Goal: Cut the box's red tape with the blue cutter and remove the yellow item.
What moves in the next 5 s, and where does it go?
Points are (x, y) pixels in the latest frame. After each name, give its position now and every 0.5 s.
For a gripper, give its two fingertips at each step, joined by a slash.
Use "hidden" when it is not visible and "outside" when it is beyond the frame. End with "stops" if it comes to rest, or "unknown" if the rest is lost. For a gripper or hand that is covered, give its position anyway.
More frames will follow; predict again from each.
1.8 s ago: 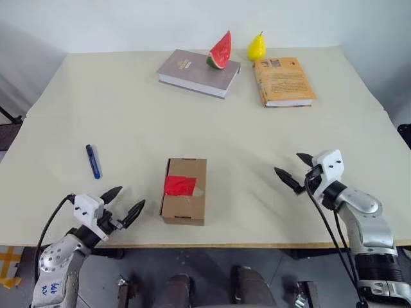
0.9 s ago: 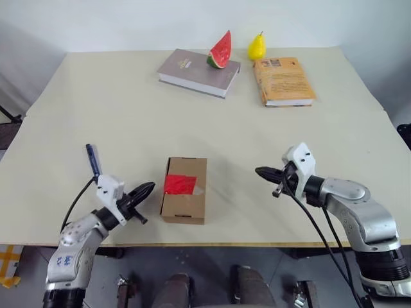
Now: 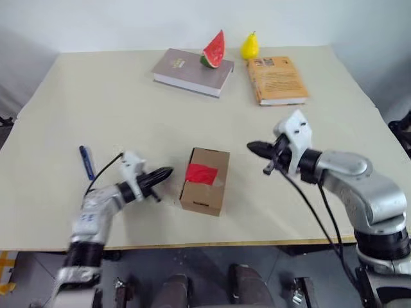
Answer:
cardboard box with red tape: (205, 182) (210, 178) (217, 175) (241, 180) (243, 182) (238, 182) (236, 181) stops
blue cutter: (87, 163) (90, 162) (91, 161) (99, 157) (98, 157) (92, 160) (89, 162) stops
left gripper: (172, 167)/(173, 170) (186, 186)/(186, 188) (192, 193)/(193, 195) (209, 165)/(210, 167) (211, 166)/(211, 168) (150, 176)/(165, 183) (85, 191)/(114, 201) (33, 177)/(69, 170) (52, 167)/(81, 159) (72, 169)/(93, 164) (82, 168)/(92, 167)
right gripper: (247, 144)/(247, 146) (241, 148)/(241, 150) (243, 156)/(243, 158) (267, 198)/(267, 201) (271, 200)/(270, 203) (278, 160)/(271, 172) (281, 128)/(269, 148) (261, 121)/(253, 142) (248, 116)/(242, 142) (246, 118)/(240, 144) (246, 119)/(240, 144)

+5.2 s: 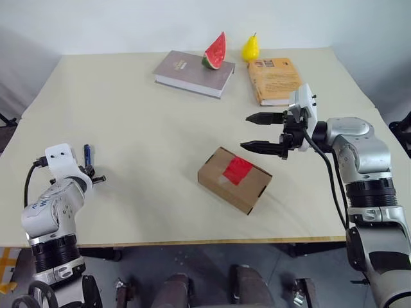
blue cutter: (87, 162) (82, 165) (136, 184) (152, 218) (154, 216) (154, 214) (154, 214) (153, 214) (157, 212) stops
left gripper: (85, 167)/(90, 166) (79, 174)/(84, 173) (129, 189)/(132, 194) (144, 216)/(145, 223) (146, 212)/(147, 219) (147, 211)/(148, 218) (147, 211)/(148, 219) (145, 212)/(146, 219) (148, 210)/(150, 217) stops
right gripper: (245, 119)/(240, 144) (250, 118)/(243, 144) (229, 126)/(224, 158) (179, 187)/(179, 191) (169, 206)/(171, 216) (161, 210)/(163, 218) (173, 206)/(175, 213) (161, 209)/(163, 215) (148, 211)/(150, 217) (166, 203)/(171, 210) (162, 207)/(164, 213)

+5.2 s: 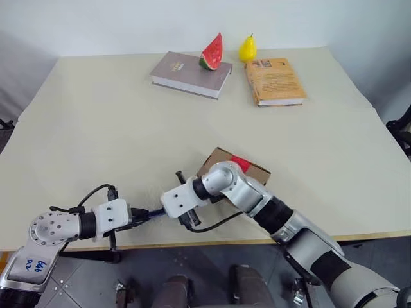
cardboard box with red tape: (233, 181) (233, 180) (232, 180) (232, 180) (233, 180) (233, 179) (234, 179) (236, 179) (239, 179) (241, 179) (245, 181)
blue cutter: (157, 212) (157, 196) (162, 158) (173, 139) (172, 136) (184, 121) (224, 110) (254, 125) (258, 141) (263, 149) (270, 150)
left gripper: (149, 210)/(151, 218) (149, 195)/(151, 201) (152, 160)/(156, 165) (162, 141)/(166, 147) (157, 137)/(165, 146) (143, 148)/(158, 167) (164, 163)/(179, 188) (213, 157)/(221, 172) (222, 167)/(224, 171) (224, 167)/(225, 170) (226, 166)/(227, 169)
right gripper: (160, 209)/(162, 214) (165, 178)/(163, 189) (180, 131)/(175, 147) (173, 136)/(171, 143) (172, 134)/(172, 138) (188, 118)/(189, 123) (227, 108)/(228, 112) (254, 124)/(255, 128) (256, 140)/(257, 145) (263, 148)/(264, 153) (271, 149)/(272, 153)

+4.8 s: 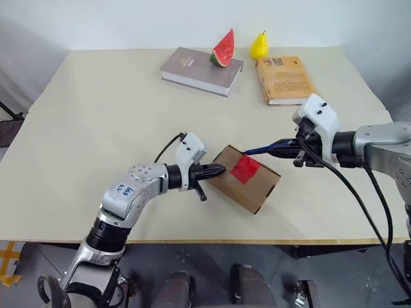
cardboard box with red tape: (243, 180) (247, 182) (247, 184) (249, 185) (249, 187) (250, 187) (251, 188) (252, 188) (232, 192) (226, 200) (247, 197)
blue cutter: (267, 149) (275, 152) (277, 157) (282, 162) (282, 166) (293, 164) (308, 161) (317, 181) (297, 189) (301, 191) (304, 190)
left gripper: (225, 167)/(226, 170) (228, 164)/(229, 167) (232, 164)/(233, 167) (234, 164)/(235, 168) (235, 166)/(236, 169) (236, 166)/(237, 169) (238, 166)/(239, 169) (239, 167)/(240, 169) (215, 181)/(216, 185) (208, 195)/(209, 199) (232, 181)/(232, 184)
right gripper: (267, 148)/(268, 152) (277, 150)/(277, 155) (275, 156)/(275, 160) (280, 161)/(281, 166) (281, 166)/(281, 170) (293, 164)/(293, 168) (309, 162)/(309, 166) (319, 167)/(320, 171) (310, 159)/(311, 164) (276, 157)/(276, 159) (280, 153)/(280, 156)

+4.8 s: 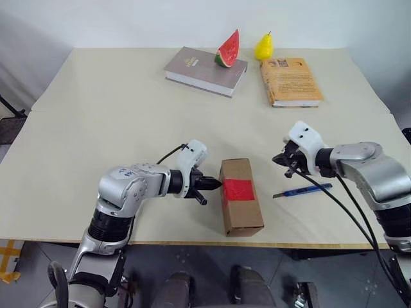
cardboard box with red tape: (241, 198) (259, 197) (278, 203) (260, 197) (235, 190) (207, 193) (205, 192) (204, 191) (204, 191) (204, 191) (209, 193)
left gripper: (221, 182)/(222, 185) (249, 178)/(249, 181) (225, 174)/(225, 177) (234, 169)/(235, 171) (223, 164)/(224, 167) (189, 177)/(189, 181) (187, 172)/(187, 175) (185, 167)/(186, 169) (193, 168)/(193, 170) (204, 171)/(205, 174) (203, 171)/(203, 174)
right gripper: (272, 158)/(272, 160) (294, 147)/(294, 150) (305, 176)/(305, 179) (284, 188)/(284, 191) (259, 186)/(259, 189) (230, 179)/(229, 183) (239, 162)/(232, 173) (248, 145)/(234, 163) (246, 151)/(231, 171) (241, 168)/(226, 189) (256, 183)/(242, 205)

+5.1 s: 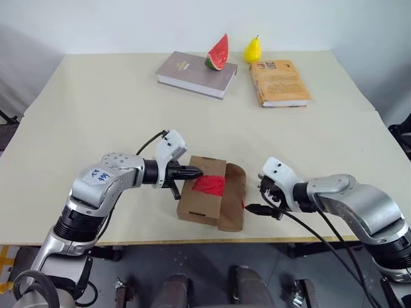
cardboard box with red tape: (210, 193) (211, 193) (211, 193) (207, 193) (202, 193) (201, 193) (209, 185) (222, 170) (236, 152) (236, 153) (231, 152)
blue cutter: hidden (297, 187) (297, 188) (291, 187) (284, 185) (286, 186) hidden hidden (304, 190) (306, 191) (300, 188)
left gripper: (202, 171)/(203, 174) (204, 171)/(205, 173) (204, 171)/(204, 173) (199, 171)/(200, 174) (195, 171)/(196, 174) (196, 171)/(196, 173) (199, 163)/(199, 166) (202, 159)/(202, 162) (205, 157)/(205, 160) (204, 130)/(204, 133) (208, 150)/(207, 153)
right gripper: (258, 185)/(245, 207) (236, 193)/(222, 201) (244, 198)/(240, 200) (230, 193)/(227, 195) (216, 187)/(215, 190) (222, 191)/(220, 194) (231, 183)/(229, 185) (241, 161)/(240, 163) (252, 136)/(251, 139) stops

